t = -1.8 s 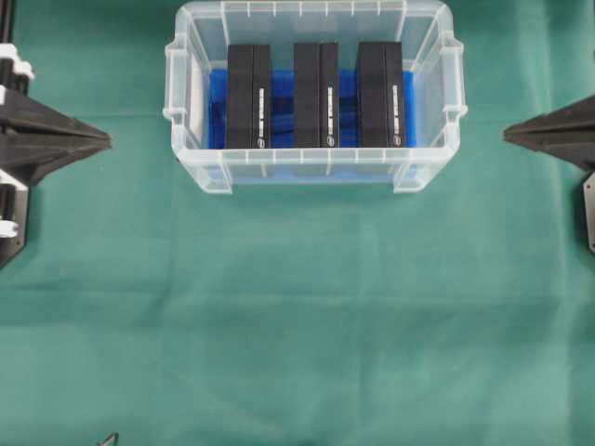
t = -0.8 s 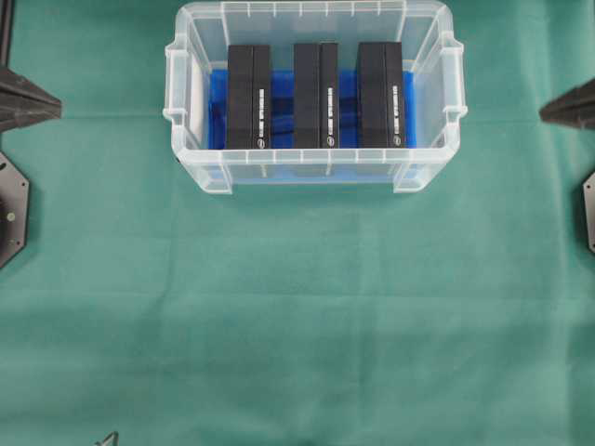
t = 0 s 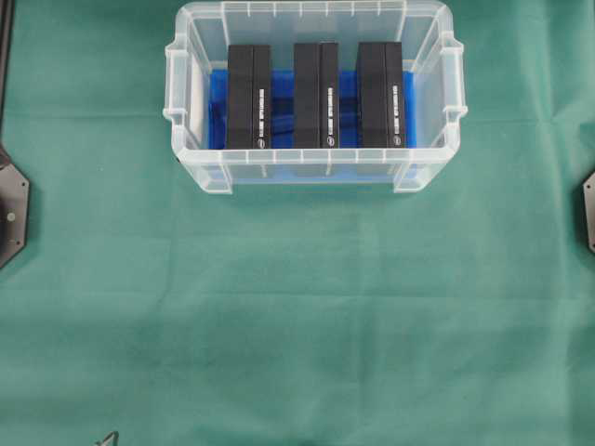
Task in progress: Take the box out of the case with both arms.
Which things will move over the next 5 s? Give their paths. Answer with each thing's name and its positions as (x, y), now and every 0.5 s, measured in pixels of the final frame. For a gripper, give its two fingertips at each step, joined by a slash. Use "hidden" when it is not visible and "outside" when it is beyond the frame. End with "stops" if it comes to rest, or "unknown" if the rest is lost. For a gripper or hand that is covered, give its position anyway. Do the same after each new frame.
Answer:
robot's left gripper: outside outside outside outside outside outside/(1, 62) outside/(34, 65) outside/(32, 65) outside/(67, 61) (82, 58)/(165, 61) (170, 53)/(249, 60)
robot's right gripper: outside outside outside outside outside outside (575, 43)/outside (575, 42)/outside (528, 38)/outside (409, 42)/(486, 39) (370, 47)/(446, 42)

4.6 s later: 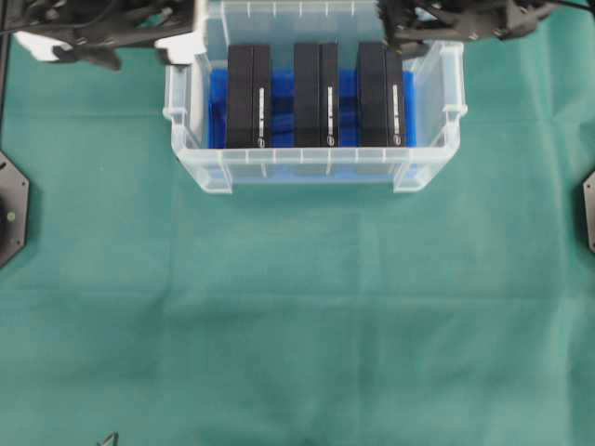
robot's left gripper: (112, 58)/(193, 62) (179, 51)/(258, 58) (201, 49)/(279, 55) (204, 52)/(281, 59) (204, 51)/(281, 59) (203, 49)/(281, 57) (204, 49)/(281, 56) (208, 50)/(284, 57) (208, 61)/(281, 68) (209, 85)/(276, 93) (217, 90)/(282, 97)
robot's right gripper: (390, 42)/(467, 38) (366, 49)/(442, 44) (359, 48)/(434, 44) (358, 50)/(432, 45) (359, 48)/(433, 44) (358, 48)/(433, 44) (358, 48)/(433, 44) (357, 50)/(432, 45) (353, 59)/(425, 54) (352, 79)/(420, 76) (351, 90)/(416, 85)

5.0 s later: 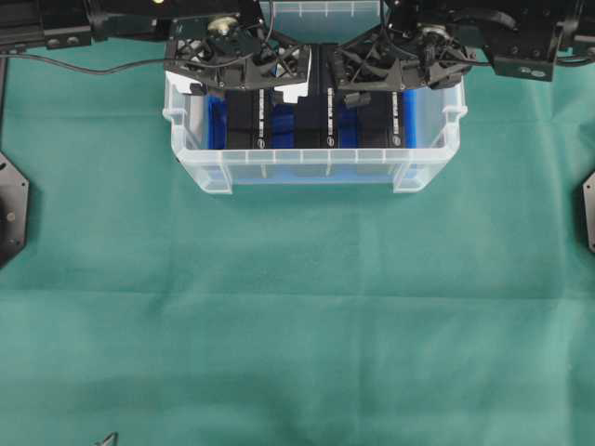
black box: (249, 109) (250, 109) (252, 109) (251, 109) (250, 110) (249, 107) (245, 95) (235, 79) (224, 64) stops
black box: (380, 107) (376, 107) (372, 107) (377, 106) (382, 106) (383, 102) (385, 91) (392, 73) (408, 49) (406, 52) (406, 53)
robot's left gripper: (217, 90)/(282, 97) (217, 93)/(281, 99) (218, 94)/(280, 101) (226, 100)/(271, 107) (226, 101)/(272, 108) (224, 102)/(270, 109) (225, 71)/(276, 78) (205, 35)/(263, 43) (189, 8)/(253, 18) stops
robot's right gripper: (351, 90)/(416, 86) (350, 95)/(414, 91) (354, 99)/(418, 96) (377, 105)/(422, 101) (375, 104)/(420, 101) (368, 97)/(414, 97) (366, 72)/(415, 73) (374, 35)/(429, 37) outside outside outside

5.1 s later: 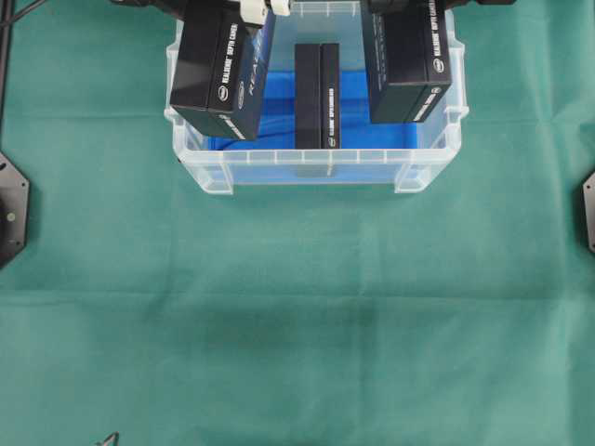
black box: (222, 66) (222, 66) (223, 67) (225, 79) (225, 135) (224, 216) (201, 306) (210, 331) (214, 333) (212, 331) (208, 328)
black box: (406, 53) (406, 52) (406, 52) (405, 64) (405, 117) (407, 193) (420, 290) (425, 314) (422, 316) (421, 316) (418, 311)
robot's left gripper: (190, 7)/(256, 20) (189, 6)/(256, 19) (190, 7)/(256, 19) (191, 20)/(257, 33) (196, 79)/(264, 89) (188, 185)/(258, 195) (155, 285)/(225, 298) (169, 308)/(238, 317) (170, 310)/(239, 319) (168, 309)/(237, 318) (166, 307)/(234, 316)
robot's right gripper: outside outside outside (381, 1)/(447, 3) (374, 53)/(440, 48) (376, 171)/(445, 165) (400, 290)/(469, 292) (403, 301)/(473, 301) (399, 302)/(468, 301) (398, 302)/(467, 302) (398, 296)/(466, 296)

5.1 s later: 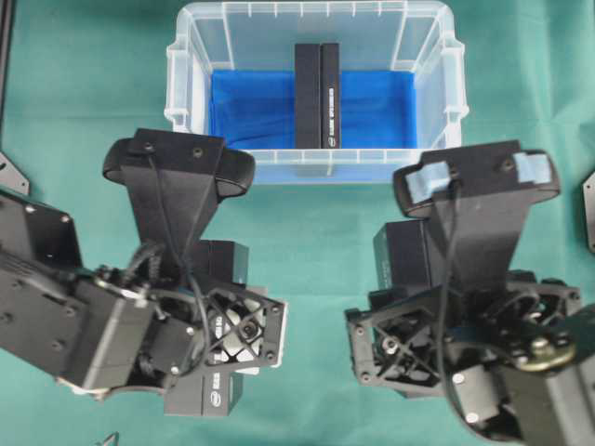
black box: (207, 328) (221, 327) (229, 325) (244, 324) (254, 328) stops
black box: (417, 309) (390, 312) (376, 306) (361, 309) stops
robot's left gripper: (166, 306)/(234, 314) (183, 312)/(241, 316) (199, 316)/(250, 320) (215, 315)/(263, 320) (212, 318)/(278, 327) (212, 316)/(277, 325) (194, 300)/(267, 310) (178, 264)/(261, 277) (175, 254)/(261, 267) stops
robot's right gripper: (397, 296)/(464, 295) (367, 305)/(423, 302) (356, 298)/(406, 295) (349, 302)/(395, 298) (338, 301)/(406, 295) (336, 302)/(401, 297) (343, 289)/(416, 286) (366, 245)/(451, 241) (374, 238)/(462, 235) stops

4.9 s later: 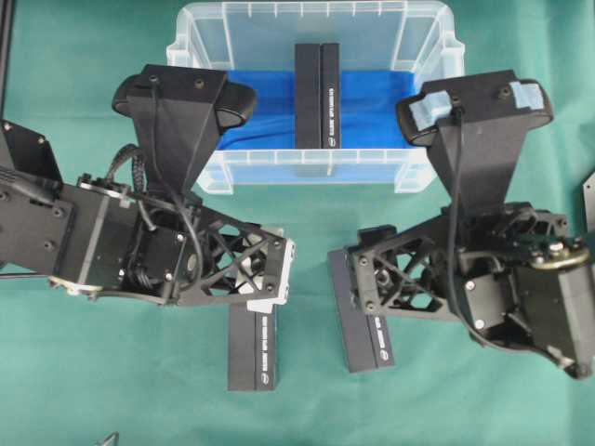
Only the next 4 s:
robot's left gripper: (175, 252)/(260, 265) (156, 248)/(241, 262) (61, 248)/(147, 259) outside/(59, 239) outside/(51, 236) outside/(50, 233) outside/(47, 196) outside/(56, 126) outside/(61, 88)
robot's right gripper: (375, 238)/(462, 234) (405, 251)/(493, 241) (502, 235)/(593, 225) (585, 203)/outside (584, 202)/outside (583, 202)/outside (577, 161)/outside (586, 79)/outside (575, 41)/outside

